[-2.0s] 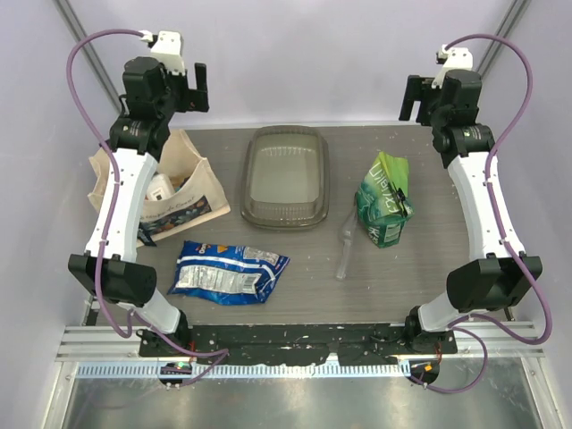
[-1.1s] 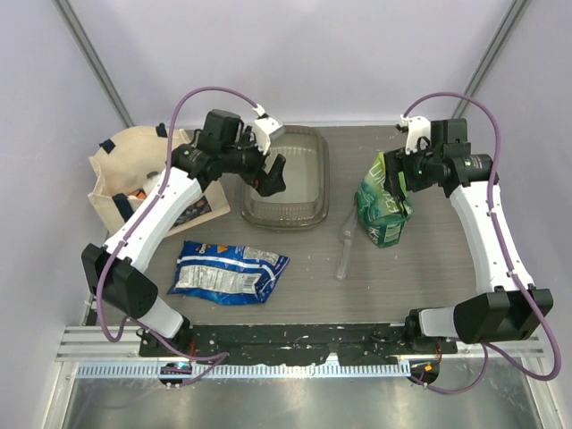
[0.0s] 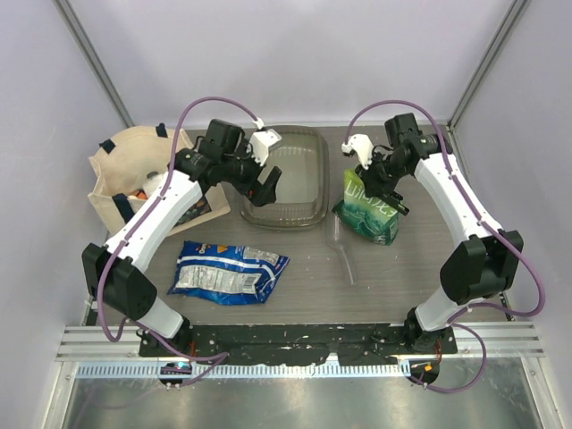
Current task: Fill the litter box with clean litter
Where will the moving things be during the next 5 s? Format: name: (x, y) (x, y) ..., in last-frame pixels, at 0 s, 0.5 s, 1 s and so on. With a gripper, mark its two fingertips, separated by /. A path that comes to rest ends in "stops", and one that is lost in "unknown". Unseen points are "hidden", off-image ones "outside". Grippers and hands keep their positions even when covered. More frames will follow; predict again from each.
black bag clip: (395, 203) (393, 198) (391, 198) (389, 198) (390, 199) (410, 188) (411, 239) (410, 266) (409, 271) stops
robot's left gripper: (256, 179)/(276, 199) (267, 181)/(285, 200) (277, 182)/(293, 202) (277, 182)/(293, 202) (276, 183)/(293, 202) (276, 188)/(292, 207) (275, 191)/(291, 209) (275, 193)/(291, 211) (292, 178)/(306, 195) (314, 161)/(330, 170) (306, 166)/(322, 178)
robot's right gripper: (367, 195)/(369, 192) (361, 204)/(367, 186) (373, 190)/(387, 171) (386, 198)/(397, 182) (392, 195)/(394, 193) (413, 184)/(414, 183) (422, 221)/(424, 220) (408, 261)/(414, 260) (413, 202)/(432, 200) (385, 181)/(396, 184) (371, 169)/(371, 169)

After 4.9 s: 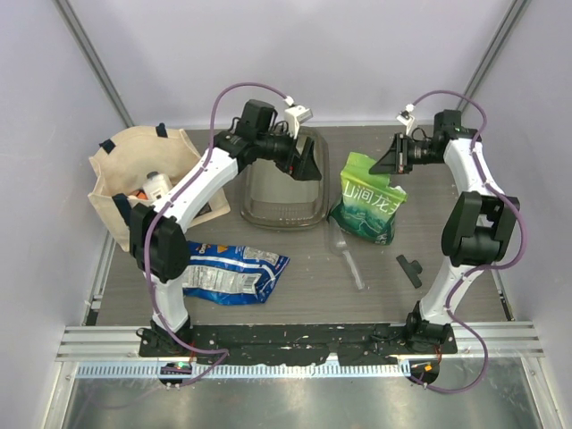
green litter bag: (367, 199) (370, 190) (371, 190) (370, 193) (369, 194) (367, 193) (369, 188) (372, 184) stops
robot's left gripper: (306, 165)/(322, 177) (321, 146)/(333, 166) (358, 163)/(363, 175) (362, 169)/(362, 169) (359, 173)/(359, 173) (359, 172)/(359, 173) (359, 165)/(359, 165) (363, 157)/(363, 157) (362, 145)/(364, 149) (342, 122)/(355, 143) (272, 166)/(295, 186)
robot's right gripper: (371, 171)/(371, 171) (367, 156)/(367, 156) (370, 164)/(370, 164) (400, 142)/(425, 138) (395, 173)/(420, 177) (397, 194)/(410, 197) (415, 174)/(415, 174) (418, 169)/(418, 169) (417, 159)/(426, 161) (406, 149)/(424, 146) (354, 264)/(363, 245)

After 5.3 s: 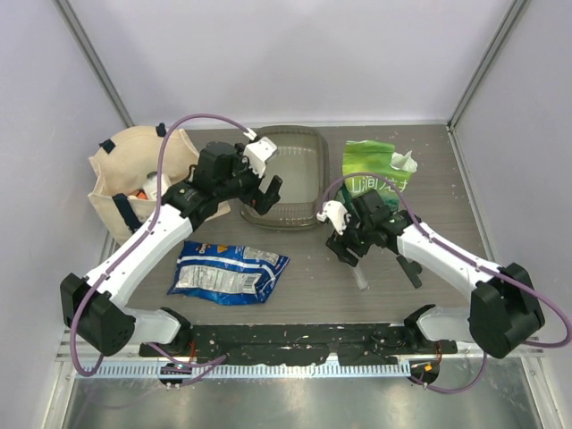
clear plastic scoop: (346, 254) (346, 254) (344, 253) (335, 222) (326, 205) (319, 196) (298, 169) (293, 146) (296, 137) (302, 139) (302, 139)
robot's left gripper: (255, 174)/(279, 196) (243, 168)/(266, 193) (253, 179)/(271, 206) (288, 186)/(291, 219) (306, 194)/(307, 210) (300, 202)/(300, 203) (278, 195)/(278, 196) (281, 178)/(281, 178) (285, 164)/(286, 165) (292, 166)/(292, 166) (292, 165)/(293, 166)
robot's right gripper: (341, 258)/(351, 239) (349, 270)/(359, 252) (360, 268)/(362, 264) (352, 219)/(353, 212) (345, 203)/(345, 196) (342, 181)/(353, 153) (323, 122)/(346, 114) (316, 126)/(330, 129) (309, 123)/(321, 128) (303, 125)/(311, 127) (303, 125)/(309, 127)

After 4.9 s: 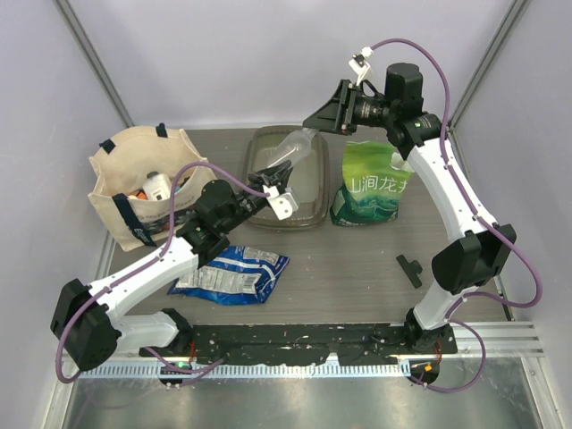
clear plastic scoop: (302, 139) (303, 140) (318, 131) (405, 112) (427, 131) (421, 141) (411, 155) (401, 173) (395, 177) (394, 177) (391, 180)
robot's left gripper: (293, 165)/(293, 166) (292, 167)/(292, 167) (288, 158)/(302, 186) (329, 143)/(342, 176) (354, 140)/(365, 165) (362, 159)/(362, 159) (364, 159)/(364, 159) stops
robot's right gripper: (303, 125)/(309, 127) (304, 127)/(307, 129) (323, 116)/(326, 117) (423, 84)/(431, 85) (427, 119)/(436, 118) (413, 129)/(420, 128) (406, 153)/(414, 152) (404, 168)/(413, 169) (398, 169)/(406, 169) (389, 170)/(396, 169) (389, 175)/(393, 178)

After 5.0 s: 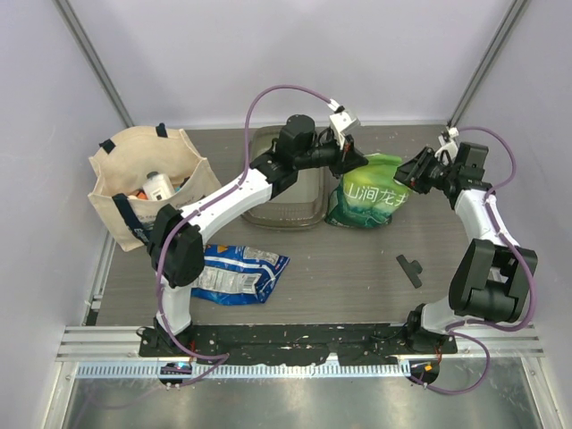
clear plastic scoop: (391, 181) (401, 173) (417, 173) (420, 172) (423, 169) (424, 169) (423, 172) (424, 170) (432, 166) stops
portion of beige litter pellets: hidden hidden (398, 177) (399, 176) (400, 174) (401, 173) (401, 176) (403, 175) (410, 171) (410, 173) (408, 168)
robot's left gripper: (367, 159)/(367, 160) (363, 156)/(363, 156) (360, 153)/(360, 153) (358, 151)/(358, 151) (358, 151)/(358, 151) (359, 150)/(359, 150) (360, 151)/(360, 151) (359, 151)/(359, 151) (358, 149)/(358, 149) stops
robot's right gripper: (389, 174)/(393, 178) (406, 167)/(407, 173) (422, 164)/(423, 169) (424, 162)/(424, 168) (428, 160)/(427, 166) (429, 158)/(429, 164) (427, 162)/(427, 168) (427, 162)/(427, 167) (443, 154)/(444, 160) (441, 159)/(441, 165) (443, 153)/(442, 159)

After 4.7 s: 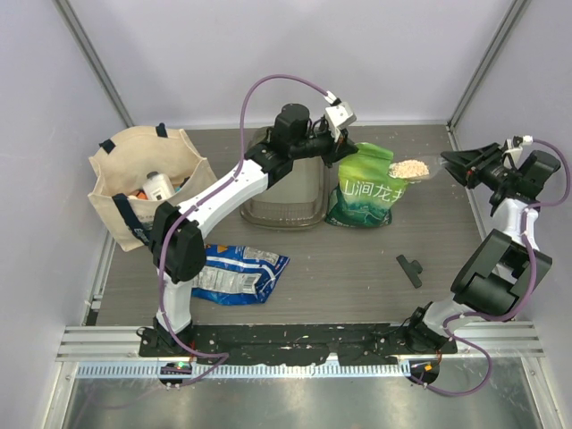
clear plastic scoop: (431, 165) (429, 164) (430, 160) (434, 156) (434, 148) (409, 121) (358, 115) (322, 127) (315, 138) (303, 126) (396, 86)
portion of beige litter pellets: (408, 169) (408, 167) (409, 163) (412, 158) (413, 150) (389, 126) (342, 123) (310, 138) (302, 157) (285, 183) (279, 187)
robot's left gripper: (356, 148)/(356, 148) (356, 147)/(356, 147) (354, 146)/(355, 146) (354, 145)/(354, 145) (348, 135)/(354, 143) (326, 122)/(343, 141) (233, 137)/(261, 153) (235, 159)/(260, 175) (238, 165)/(262, 181) (258, 163)/(278, 181) (313, 149)/(326, 171)
robot's right gripper: (443, 155)/(442, 160) (441, 156)/(439, 162) (444, 151)/(441, 157) (448, 147)/(445, 153) (451, 138)/(448, 143) (422, 110)/(420, 116) (366, 100)/(365, 107) (315, 116)/(317, 121) (316, 125)/(321, 128) (295, 119)/(302, 116) (382, 69)/(391, 66)

